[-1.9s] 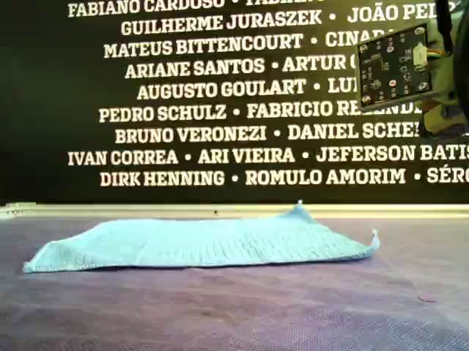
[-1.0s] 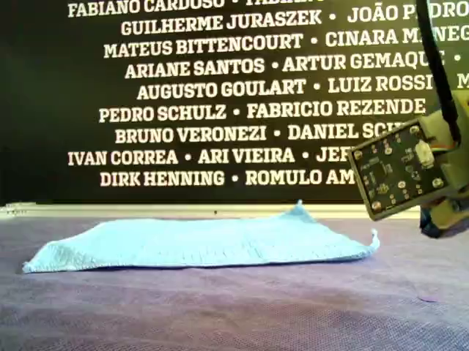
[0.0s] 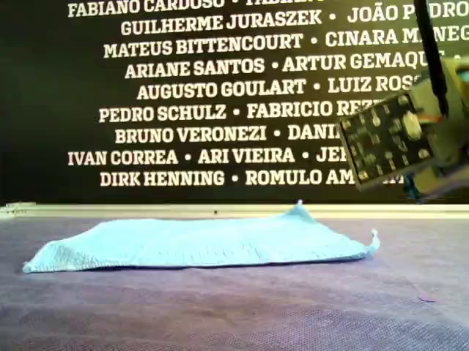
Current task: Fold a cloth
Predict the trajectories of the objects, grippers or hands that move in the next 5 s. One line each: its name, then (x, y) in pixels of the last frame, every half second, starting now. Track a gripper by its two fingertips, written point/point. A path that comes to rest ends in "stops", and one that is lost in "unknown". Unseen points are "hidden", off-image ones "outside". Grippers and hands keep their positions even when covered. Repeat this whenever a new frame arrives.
left gripper: outside outside (6, 209)/(22, 183) (28, 252)/(47, 228) (40, 269)/(57, 247) (53, 269)/(69, 247) (60, 268)/(75, 246) (60, 267)/(75, 247) (62, 267)/(72, 253) (63, 262)/(70, 252) (60, 224)/(65, 215)
right gripper: (415, 200)/(407, 192) (396, 170)/(390, 164) (381, 182)/(375, 177) (373, 209)/(366, 196) (367, 234)/(358, 217) (365, 244)/(355, 225) (366, 257)/(352, 233) (364, 260)/(350, 240) (362, 260)/(353, 244) (361, 260)/(355, 247) (364, 251)/(358, 239)

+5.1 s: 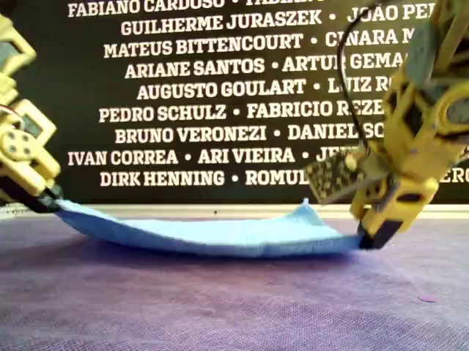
light blue cloth: (210, 233) (211, 241) (218, 223) (221, 230) (231, 223) (228, 229) stops
left gripper: (57, 209)/(62, 200) (28, 235)/(34, 225) (54, 199)/(59, 190) (113, 208)/(116, 202) (134, 197)/(138, 191) (124, 196)/(130, 184) (105, 181)/(112, 160) (55, 100)/(67, 79) (6, 26)/(11, 0) outside outside
right gripper: (366, 247)/(359, 235) (383, 250)/(375, 232) (369, 194)/(363, 184) (346, 212)/(341, 205) (322, 200)/(319, 195) (326, 204)/(320, 197) (345, 182)/(336, 171) (396, 91)/(385, 76) outside outside outside

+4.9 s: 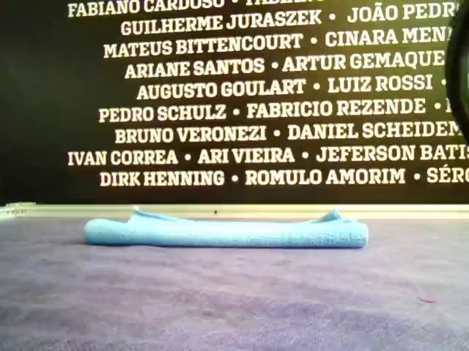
left gripper: outside outside outside outside (60, 252)/(76, 215) (87, 242)/(100, 208) (94, 245)/(105, 211) (98, 244)/(108, 211) (104, 242)/(114, 213) (107, 239)/(116, 214) (101, 229)/(108, 214)
right gripper: outside (468, 150)/(462, 135) (458, 159)/(449, 143) (432, 185)/(422, 165) (391, 212)/(382, 189) (365, 229)/(355, 204) (362, 248)/(351, 223) (355, 247)/(345, 224) (346, 248)/(338, 228) (339, 247)/(332, 231) (340, 244)/(334, 229)

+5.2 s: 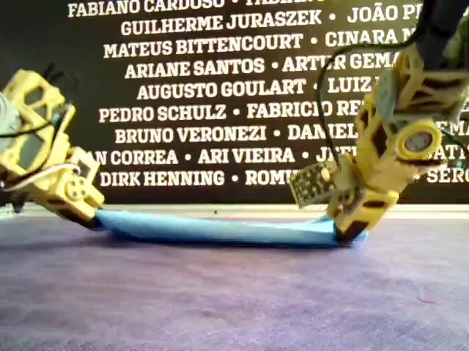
light blue cloth: (228, 230) (223, 235) (215, 244) (209, 249) (202, 253) (202, 254) (202, 254) (202, 254) (201, 254) (200, 253) (176, 249)
left gripper: (99, 225)/(104, 214) (76, 248)/(81, 233) (53, 259)/(58, 242) (30, 266)/(38, 247) (9, 271)/(25, 249) outside outside outside outside outside outside
right gripper: (340, 242)/(334, 229) (343, 236)/(338, 222) (349, 253)/(344, 236) (357, 257)/(350, 238) (368, 251)/(357, 230) (387, 224)/(371, 195) (391, 216)/(376, 179) (384, 265)/(369, 233) (371, 275)/(356, 245) (361, 265)/(353, 244) (271, 241)/(266, 226)

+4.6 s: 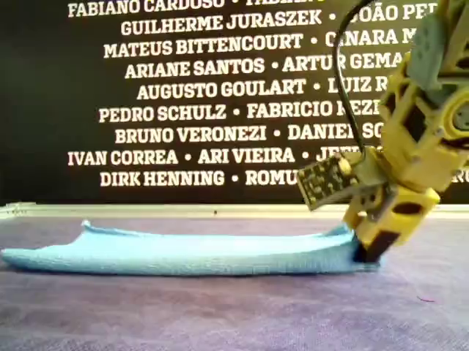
light blue cloth: (199, 253) (171, 249) (142, 244) (120, 243) (111, 247) (107, 248) stops
right gripper: (359, 262)/(353, 243) (249, 236)/(244, 222) (140, 211)/(135, 201) (70, 202)/(66, 195) (79, 214)/(72, 202) (161, 190)/(148, 173) (302, 114)/(287, 90) (381, 60)/(369, 22) outside (468, 91)/(462, 73) (465, 162)/(454, 150)

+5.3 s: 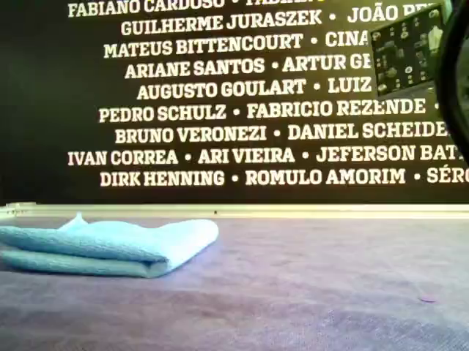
right gripper: (468, 132)/(460, 121) (468, 212)/(462, 203) (468, 232)/(463, 222) stops

